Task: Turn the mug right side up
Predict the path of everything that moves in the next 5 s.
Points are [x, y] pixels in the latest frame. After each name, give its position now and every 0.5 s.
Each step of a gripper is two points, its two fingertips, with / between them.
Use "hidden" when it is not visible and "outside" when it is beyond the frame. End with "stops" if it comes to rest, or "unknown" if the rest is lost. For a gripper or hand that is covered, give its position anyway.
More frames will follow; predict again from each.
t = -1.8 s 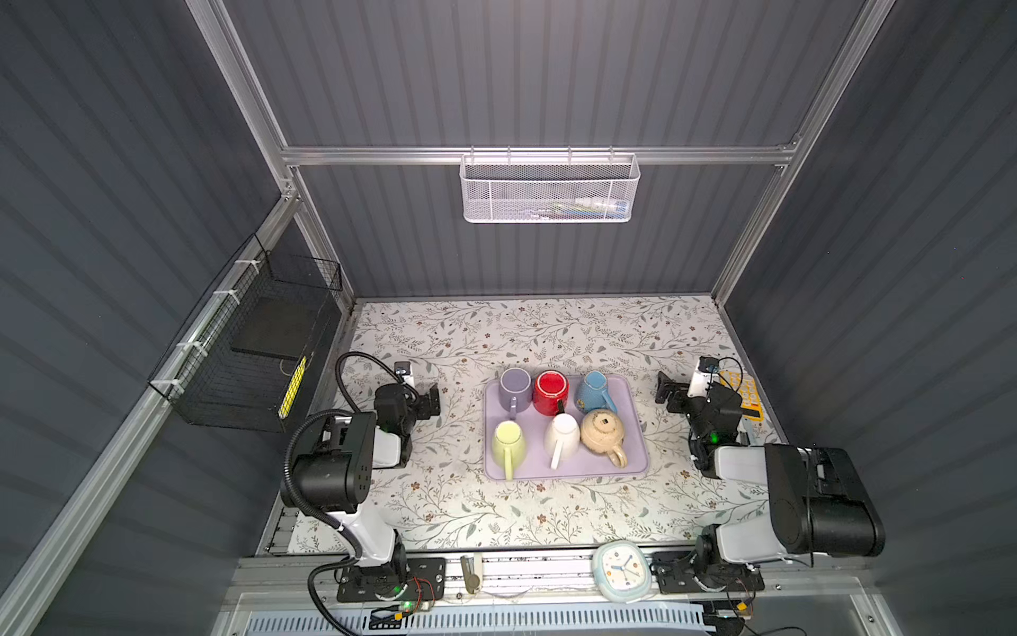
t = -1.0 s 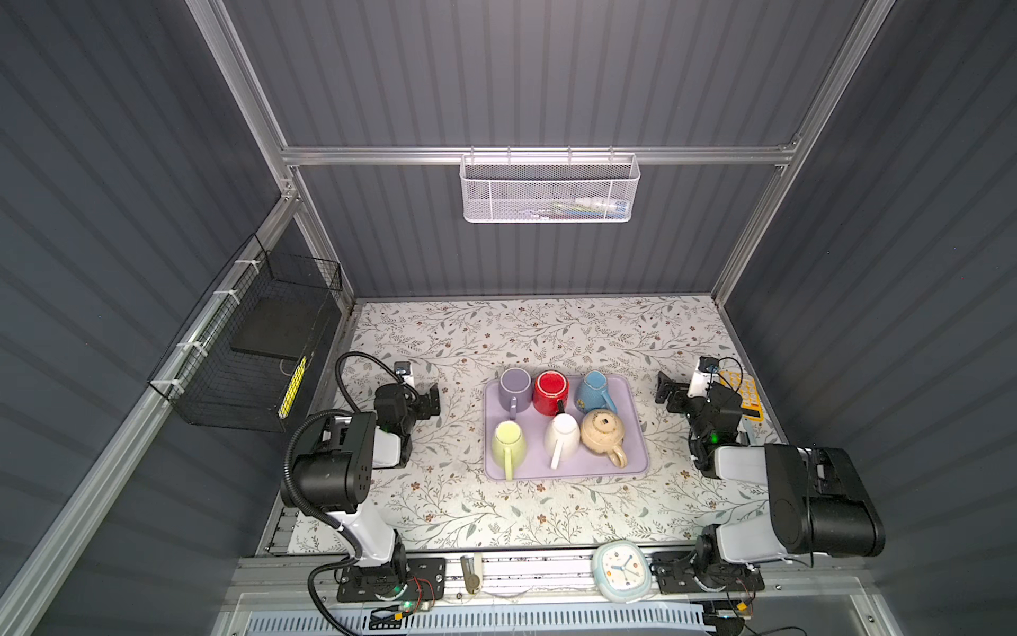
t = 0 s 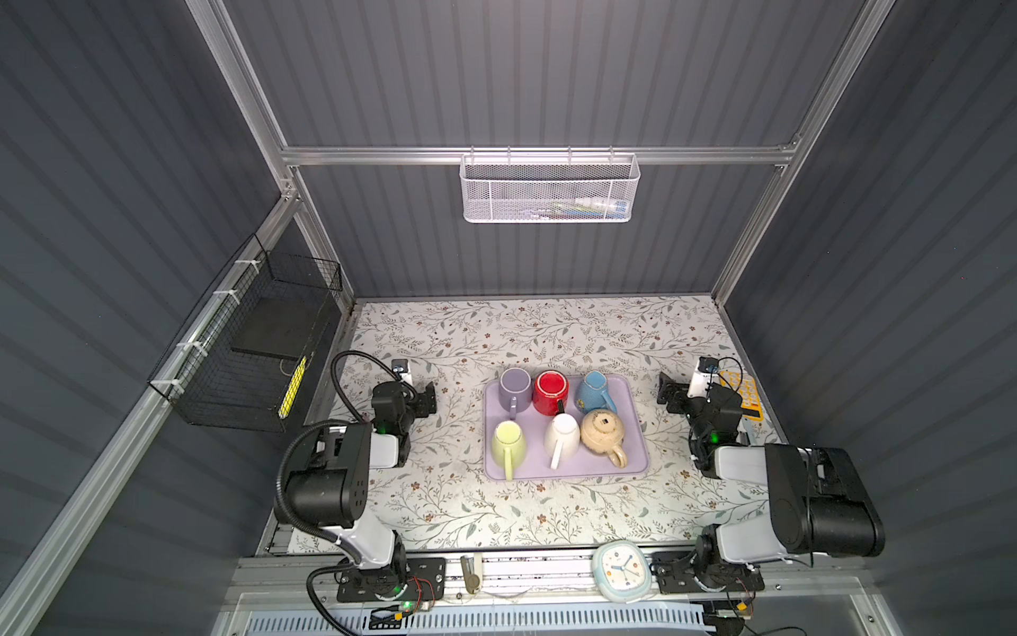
left gripper: [432, 385]/[431, 394] [424, 356]/[423, 366] [470, 349]/[468, 360] [496, 364]/[491, 374] [501, 372]/[496, 382] stops
right gripper: [663, 374]/[658, 397] [677, 361]/[671, 386] [654, 370]/[655, 397] [629, 401]/[640, 425] [618, 427]/[621, 446] [616, 444]/[610, 460] [617, 446]/[607, 461] [615, 449]/[605, 461] stops

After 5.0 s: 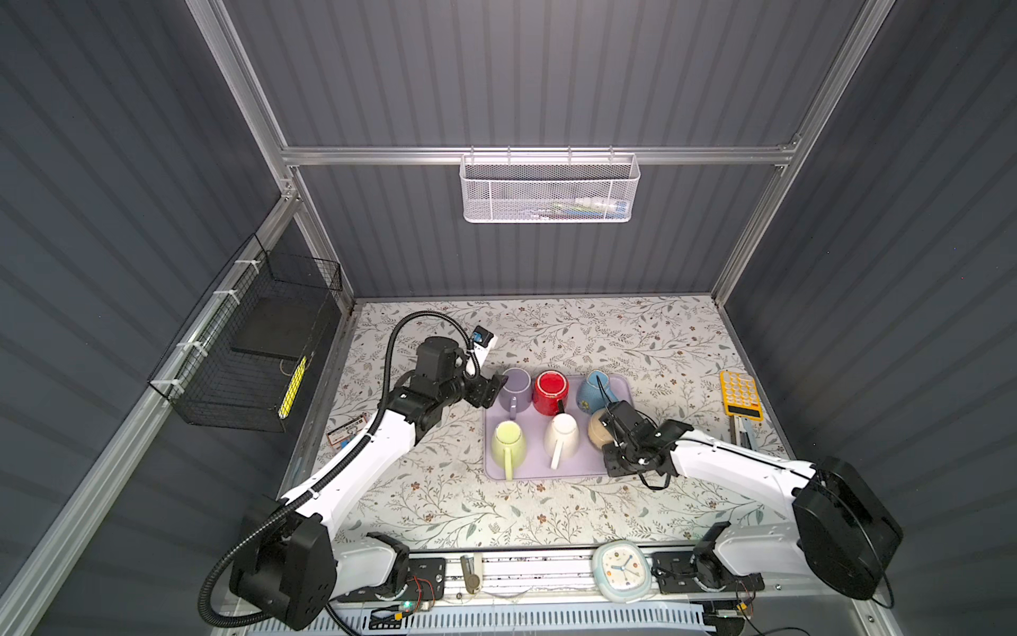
beige round mug: [609, 429] [609, 425] [612, 410] [619, 379] [612, 351] [597, 337] [583, 327] [575, 326] [570, 324] stops
left gripper: [507, 377]/[502, 386] [507, 377]/[502, 386] [509, 378]/[504, 388] [521, 370]/[515, 381] [540, 356]/[535, 366] [553, 349]/[549, 356] [561, 345]/[558, 351] [565, 338]/[562, 346] [567, 334]/[566, 340] [567, 331]/[566, 337] [566, 326]/[564, 333]
right gripper: [615, 455]/[609, 461] [617, 450]/[610, 456] [619, 436]/[614, 442] [620, 405]/[616, 410] [607, 377]/[605, 381] [590, 363]/[588, 367] [575, 353]/[573, 358] [567, 353]/[566, 359] [563, 353]/[561, 358] stops

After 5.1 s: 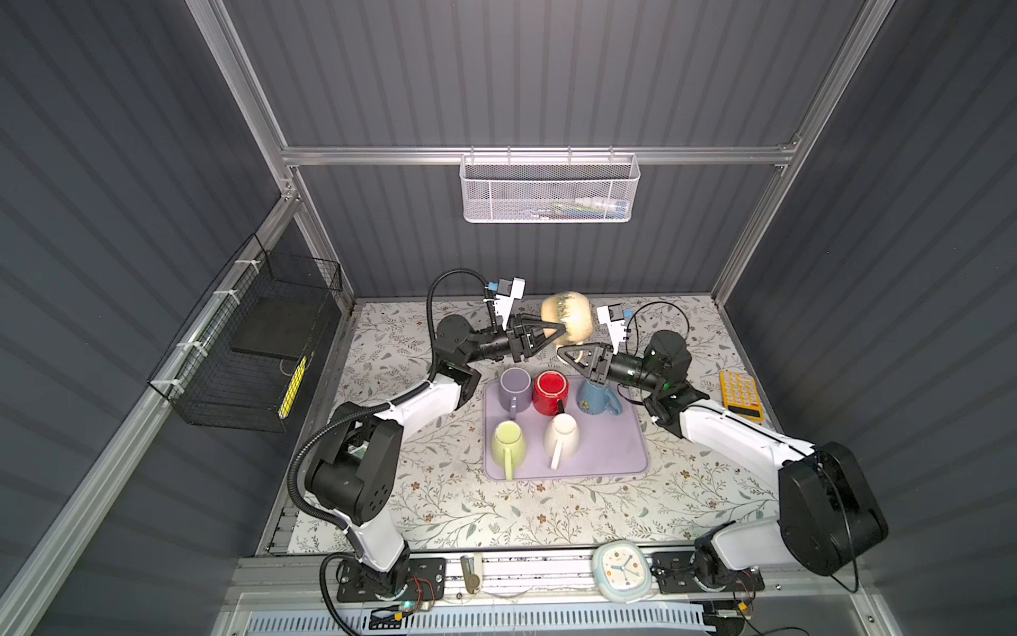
beige round mug: [567, 318] [563, 320] [564, 323] [557, 329] [543, 335] [524, 339] [499, 327] [479, 322] [446, 315] [423, 322] [417, 334]
left gripper: [566, 324]/[564, 332] [567, 323]/[566, 331] [570, 324]/[568, 332] [565, 327]/[564, 334] [556, 331]/[554, 337] [540, 334]/[537, 341] [519, 324]/[514, 333] [501, 313]/[497, 327] [467, 307]/[460, 320] [442, 312]/[435, 326] [438, 323]/[430, 335]
right gripper: [558, 347]/[558, 353] [555, 347]/[555, 353] [557, 349]/[557, 355] [563, 351]/[560, 357] [570, 349]/[563, 356] [572, 345]/[564, 352] [572, 349]/[566, 355] [575, 355]/[568, 360] [579, 364]/[572, 371] stops

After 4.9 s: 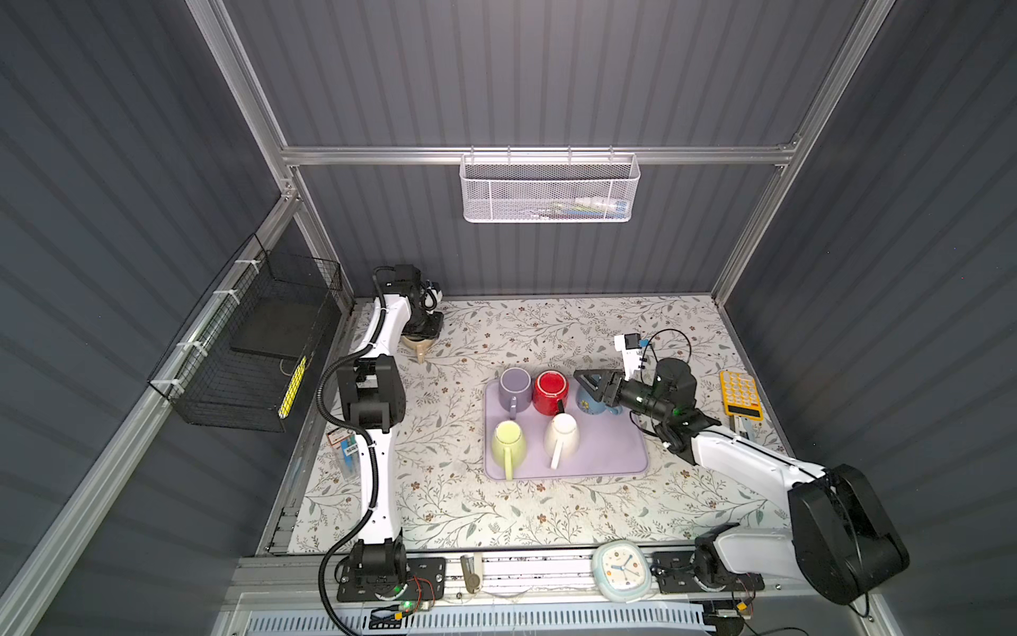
left gripper: [439, 323]/[431, 335] [435, 323]/[428, 335] [434, 322]/[426, 335] [433, 318]/[424, 333] [432, 314]/[423, 329] [432, 310]/[423, 324] [431, 304]/[422, 317] [433, 299]/[426, 313] [450, 315]/[445, 330] [460, 347]/[456, 364] [469, 384]/[465, 402]

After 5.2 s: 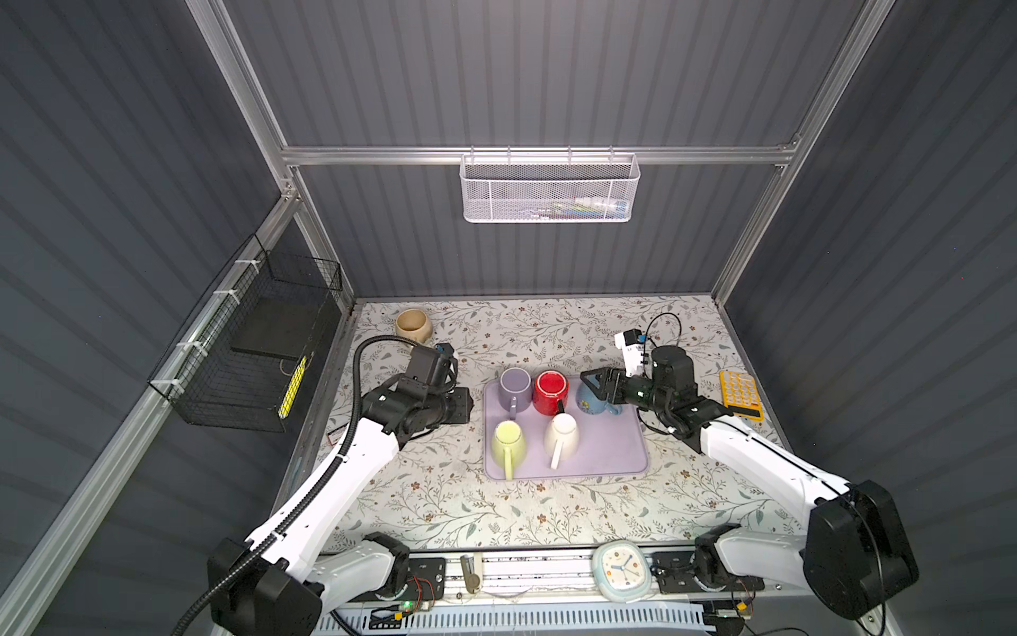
left gripper: [472, 399]/[467, 418] [501, 436]/[491, 453] [509, 447]/[495, 459] [516, 458]/[500, 465] [521, 466]/[502, 470] [521, 468]/[503, 473] [520, 470]/[503, 474] [518, 471]/[505, 474] stops

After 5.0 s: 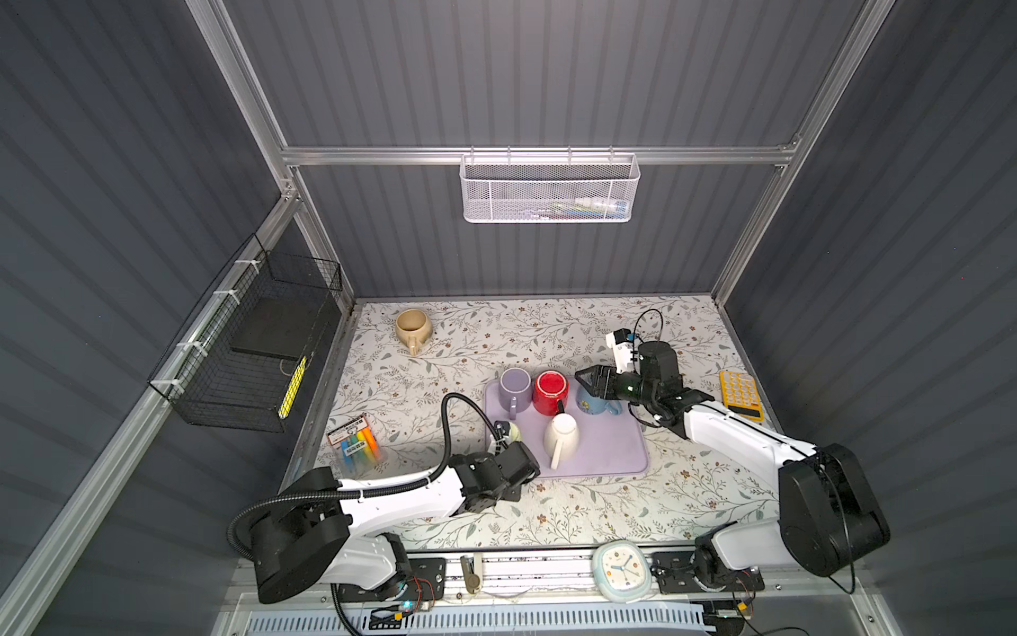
light green mug: [507, 444] [510, 436] [521, 422] [529, 397] [529, 372] [537, 358] [548, 346] [559, 338] stops
left gripper: [512, 471]/[505, 474] [513, 464]/[507, 467] [520, 452]/[513, 456] [527, 426]/[520, 430] [527, 399]/[520, 404] [537, 385]/[531, 390] [552, 372]/[547, 377] [563, 364]/[559, 370] [568, 359]/[564, 365] stops
right gripper: [580, 369]/[575, 375] [583, 369]/[577, 375] [586, 366]/[579, 373] [594, 367]/[587, 373] [599, 367]/[592, 374] [598, 366]/[592, 372] [598, 364]/[591, 370] [594, 357]/[586, 364] [589, 347]/[582, 355] [590, 333]/[576, 343] [586, 331]/[569, 342]

